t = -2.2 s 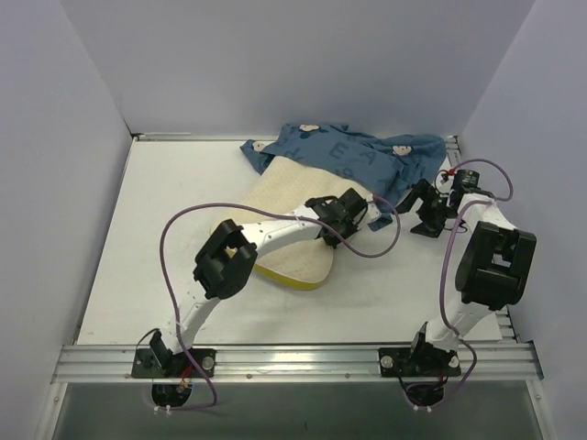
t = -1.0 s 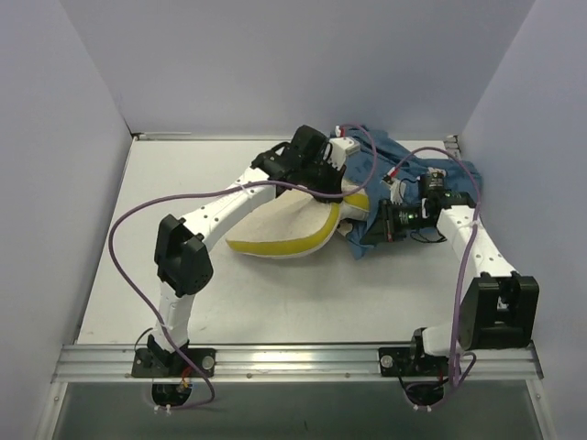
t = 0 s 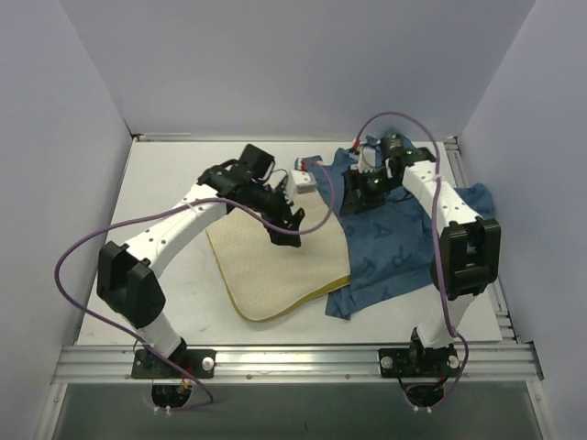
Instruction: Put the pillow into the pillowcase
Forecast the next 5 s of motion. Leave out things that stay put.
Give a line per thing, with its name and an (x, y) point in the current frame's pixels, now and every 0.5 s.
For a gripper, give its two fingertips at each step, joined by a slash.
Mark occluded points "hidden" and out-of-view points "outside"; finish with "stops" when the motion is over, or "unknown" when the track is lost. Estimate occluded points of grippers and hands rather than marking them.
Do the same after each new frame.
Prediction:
cream pillow with yellow band: (283, 251) (283, 253) (294, 264) (308, 277) (310, 275) (309, 272) (304, 268) (297, 264) (297, 241) (300, 212) (307, 201)
blue cartoon-print pillowcase: (396, 229) (399, 234) (405, 246) (417, 252) (419, 254) (410, 252) (391, 240) (383, 234) (375, 211) (366, 181) (377, 173)
robot's left gripper: (294, 222)/(301, 245) (255, 207)/(269, 222) (274, 232)/(274, 232) (292, 240)/(292, 240) (293, 240)/(293, 240) (312, 224)/(312, 224) (273, 212)/(279, 223) (299, 260)/(302, 293) (288, 281)/(292, 313) (300, 258)/(300, 258) (315, 233)/(315, 233)
robot's right gripper: (341, 214)/(355, 212) (339, 257)/(352, 255) (363, 197)/(382, 198) (326, 191)/(349, 185) (333, 204)/(335, 203) (293, 186)/(295, 186) (280, 176)/(297, 181) (352, 254)/(370, 253) (341, 236)/(359, 239) (376, 238)/(399, 246) (358, 251)/(380, 259)

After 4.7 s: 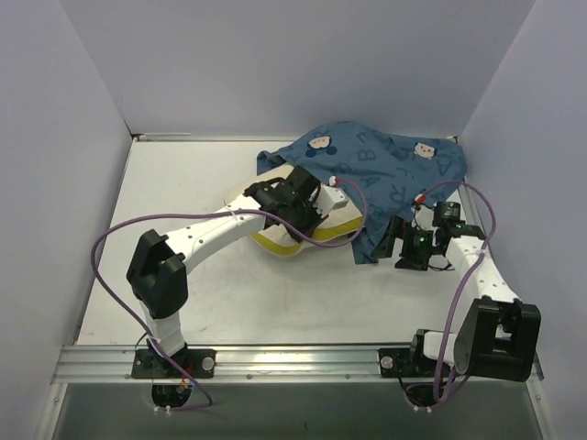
cream pillow with yellow band: (305, 202) (308, 200) (322, 200) (324, 216) (319, 231) (318, 235) (317, 238) (306, 208) (298, 194) (298, 223) (294, 254)
blue cartoon-print pillowcase: (371, 176) (381, 171) (402, 186) (411, 226) (408, 246) (410, 245) (412, 244) (390, 247) (372, 253) (377, 266) (371, 224)
robot's left gripper: (309, 238)/(309, 238) (316, 222)/(316, 222) (337, 205)/(337, 205) (318, 246)/(318, 246) (286, 228)/(302, 243) (199, 201)/(226, 199) (183, 223)/(211, 219) (214, 238)/(232, 231) (255, 238)/(271, 231) (284, 228)/(284, 228) (229, 225)/(236, 221)
robot's right gripper: (371, 255)/(395, 264) (363, 244)/(366, 245) (350, 239)/(352, 238) (349, 269)/(355, 263) (346, 215)/(371, 209) (278, 232)/(304, 213) (277, 248)/(292, 238) (281, 192)/(284, 192) (295, 187)/(298, 186) (301, 212)/(303, 210) (296, 260)/(298, 258)

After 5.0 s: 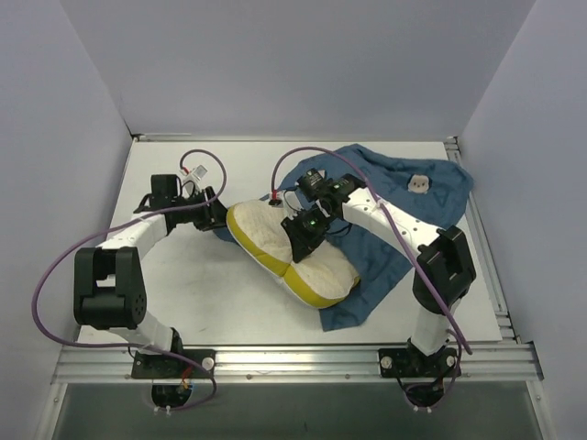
cream pillow with yellow band: (293, 254) (307, 258) (316, 262) (311, 257) (300, 240) (299, 240) (299, 240) (299, 239) (302, 237) (317, 143) (325, 69)
blue cartoon-print pillowcase: (371, 224) (368, 214) (362, 208) (337, 202) (298, 186) (297, 187) (297, 187) (297, 187) (298, 186) (316, 158) (325, 160)
robot's left gripper: (231, 223)/(238, 220) (225, 209)/(241, 217) (254, 216)/(262, 231) (240, 260)/(240, 260) (235, 261)/(235, 261) (237, 255)/(237, 255) (238, 251)/(238, 251) (239, 251)/(239, 251) (241, 250)/(241, 250) (233, 165)/(233, 165) (208, 59)/(208, 59)
robot's right gripper: (295, 260)/(297, 258) (337, 265)/(350, 250) (387, 270)/(415, 267) (350, 233)/(371, 231) (395, 228)/(417, 231) (375, 235)/(388, 244) (371, 230)/(382, 241) (369, 234)/(380, 241) (366, 240)/(368, 241) (409, 159)/(410, 160) (450, 77)/(450, 78)

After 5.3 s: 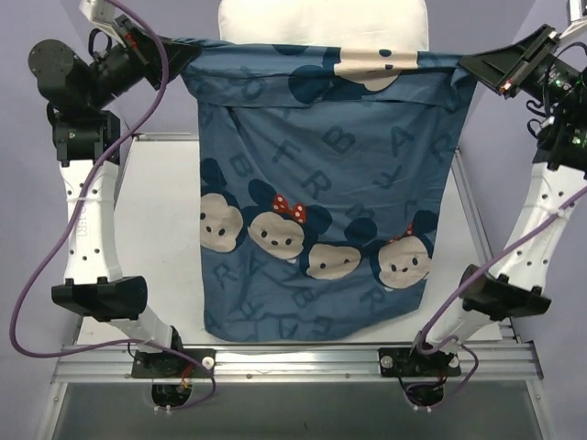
cream pillow with yellow band: (324, 66) (326, 73) (310, 92) hidden hidden hidden hidden hidden hidden hidden hidden
blue cartoon-print pillowcase: (321, 188) (326, 124) (304, 119) (303, 123) (311, 121) (294, 127) (311, 152) (330, 122) (303, 160) (282, 224) (272, 243)
robot's left gripper: (196, 45)/(196, 45) (179, 14)/(179, 14) outside (155, 17)/(155, 17) outside outside (189, 13)/(189, 13) outside (190, 166)/(190, 166) (172, 248)/(172, 248) (140, 230)/(156, 242)
robot's right gripper: (461, 61)/(461, 62) (479, 45)/(480, 46) (490, 40)/(492, 39) (478, 57)/(480, 57) (511, 38)/(514, 38) (529, 20)/(532, 19) (490, 47)/(492, 48) (528, 9)/(531, 9) (396, 214)/(398, 213) (355, 294)/(356, 290) (353, 223)/(365, 207)

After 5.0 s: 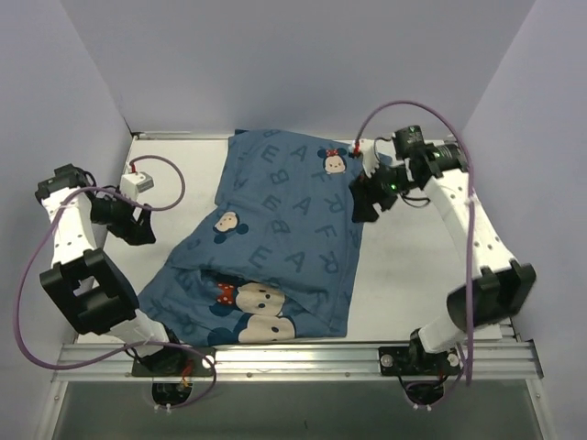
cream pillow with yellow band: hidden hidden (306, 213) (306, 213) (312, 212) (337, 210) (332, 217) (320, 251) (340, 260) (361, 262) (361, 262)
blue cartoon-print pillowcase: (271, 243) (275, 244) (310, 224) (305, 224) (310, 223) (327, 220) (325, 226) (318, 254) (338, 266) (361, 268) (361, 268)
robot's left gripper: (140, 230)/(156, 242) (230, 251)/(237, 254) (269, 192)/(281, 199) (213, 209)/(229, 213) (257, 221)/(262, 222) (253, 203)/(267, 207) (229, 228)/(244, 230) (234, 215)/(245, 216) (285, 209)/(294, 210) (187, 187)/(209, 182) (174, 221)/(200, 212)
robot's right gripper: (353, 223)/(365, 207) (335, 224)/(345, 219) (361, 280)/(370, 275) (355, 211)/(367, 205) (358, 265)/(367, 259) (367, 220)/(382, 215) (378, 206)/(393, 201) (365, 255)/(378, 250) (348, 190)/(366, 187) (299, 239)/(328, 220) (295, 239)/(322, 221)

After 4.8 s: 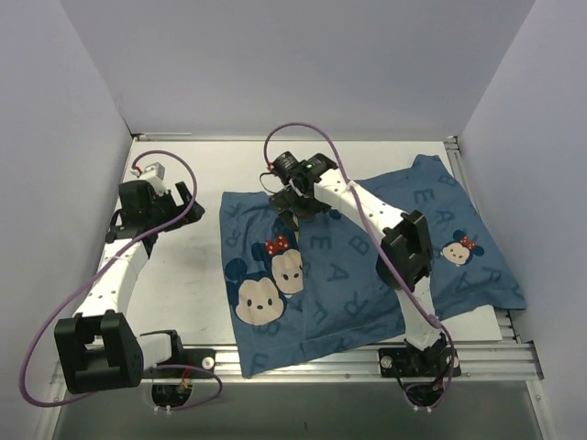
cream pillow with yellow band: (361, 262) (361, 262) (356, 260) (354, 258) (354, 258) (355, 259) (356, 262) (356, 264) (357, 265) (352, 253) (352, 248)
blue cartoon-print pillowcase: (361, 268) (360, 268) (356, 263) (354, 261) (355, 260) (357, 262) (358, 264) (358, 264) (359, 264) (358, 254) (354, 250)
robot's left gripper: (177, 217)/(203, 209) (186, 230)/(213, 224) (253, 244)/(268, 242) (280, 238)/(293, 238) (287, 233)/(289, 233) (272, 235)/(272, 235) (267, 207)/(267, 207) (267, 219)/(283, 221) (278, 233)/(278, 233) (291, 195)/(291, 195) (262, 211)/(275, 210)
robot's right gripper: (295, 231)/(323, 213) (307, 232)/(310, 231) (301, 216)/(305, 215) (300, 221)/(303, 220) (300, 222)/(304, 222) (305, 225)/(308, 225) (304, 234)/(308, 234) (303, 241)/(306, 240) (306, 246)/(310, 246) (297, 227)/(301, 226) (305, 207)/(326, 206)

